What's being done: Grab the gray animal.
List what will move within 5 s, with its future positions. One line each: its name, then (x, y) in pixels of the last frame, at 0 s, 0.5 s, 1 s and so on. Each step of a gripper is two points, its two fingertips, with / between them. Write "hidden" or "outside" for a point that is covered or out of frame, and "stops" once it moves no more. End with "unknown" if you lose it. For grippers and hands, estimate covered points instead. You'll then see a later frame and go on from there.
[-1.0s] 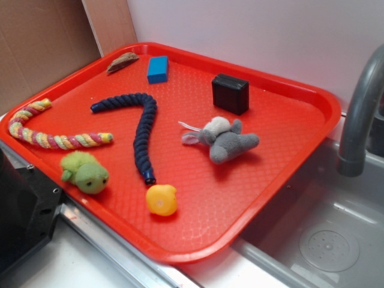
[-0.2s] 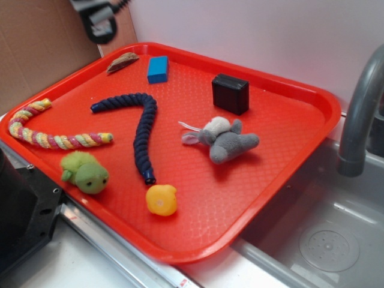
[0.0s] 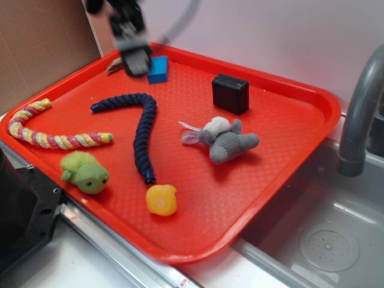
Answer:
gray plush bunny: (224, 140) (224, 140) (226, 142) (229, 145) (229, 144) (229, 144) (229, 144) (233, 144) (239, 143) (211, 118) (154, 86)
black box: (230, 94) (230, 94) (232, 93) (236, 90) (235, 91) (235, 91) (235, 91) hidden hidden hidden (249, 85)
black robot gripper: (139, 74)/(137, 41) (171, 136)/(200, 93) (182, 154)/(216, 120) (192, 144)/(217, 118) (165, 104)/(183, 88) (154, 95)/(166, 71) (183, 116)/(182, 87) (215, 134)/(199, 106) (247, 151)/(218, 127) (227, 133)/(207, 109) (165, 102)/(163, 82)

